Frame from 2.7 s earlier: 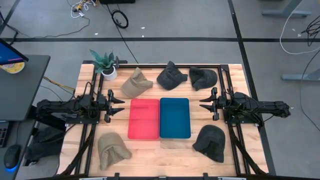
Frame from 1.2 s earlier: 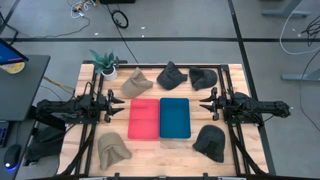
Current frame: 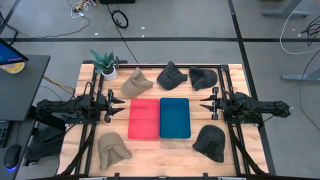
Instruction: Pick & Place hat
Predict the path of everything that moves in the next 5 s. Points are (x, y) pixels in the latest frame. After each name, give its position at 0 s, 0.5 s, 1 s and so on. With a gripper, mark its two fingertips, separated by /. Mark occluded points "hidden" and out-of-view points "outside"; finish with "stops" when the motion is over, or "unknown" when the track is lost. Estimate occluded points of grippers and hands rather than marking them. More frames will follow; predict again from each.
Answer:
robot's right gripper: (199, 104)/(199, 100) (199, 99)/(200, 95) (208, 93)/(209, 89) (213, 92)/(213, 88) (242, 92)/(240, 88) (257, 100)/(253, 94) (229, 110)/(226, 104) (202, 114)/(199, 108) (189, 104)/(189, 98) (178, 112)/(177, 107) (169, 113)/(169, 108)

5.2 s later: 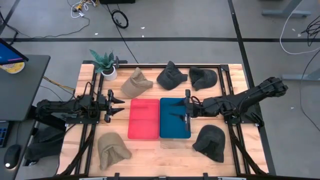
robot's right gripper: (169, 113)/(169, 105) (176, 121)/(175, 109) (189, 112)/(188, 98) (195, 122)/(193, 108) (201, 132)/(201, 120) (211, 142)/(215, 132) (213, 143)/(218, 134) (213, 141)/(217, 133) (211, 140)/(216, 133) (212, 140)/(216, 133) (217, 137)/(217, 137)

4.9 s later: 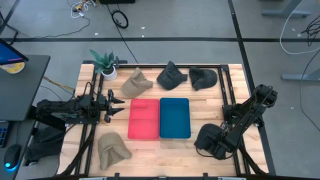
black baseball cap: (210, 141) (210, 138) (196, 126) (182, 117) (174, 110) (173, 109) (174, 108) (175, 114) stops
robot's right gripper: (216, 138)/(216, 137) (217, 133)/(218, 133) (199, 119)/(199, 119) (181, 110)/(181, 109) (178, 106)/(178, 106) (178, 104)/(178, 104) (176, 104)/(177, 102) (175, 106)/(177, 100) (174, 106)/(176, 100) (171, 103)/(171, 97) (171, 85)/(173, 80)

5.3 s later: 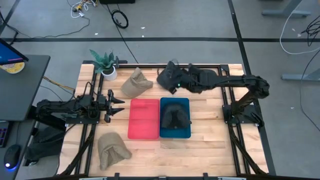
robot's right gripper: (173, 75)/(177, 72) (173, 71)/(178, 68) (172, 68)/(177, 65) (186, 65)/(191, 63) (200, 67)/(205, 66) (203, 66)/(208, 66) (205, 71)/(210, 71) (203, 73)/(208, 73) (203, 75)/(207, 75) (202, 75)/(206, 75) (201, 74)/(205, 73)

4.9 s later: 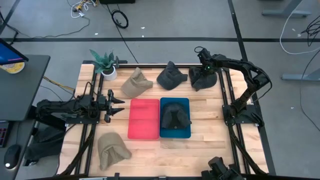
charcoal baseball cap: (202, 79) (202, 79) (201, 78) (195, 82) (187, 87) (184, 96) (180, 106) (176, 116) (174, 117) stops
robot's right gripper: (201, 75)/(205, 74) (201, 74)/(204, 74) (202, 74)/(202, 74) (202, 68)/(202, 68) (190, 81)/(190, 81) (186, 97)/(186, 97) (182, 106)/(182, 106) (175, 111)/(175, 111) (173, 114)/(173, 114) stops

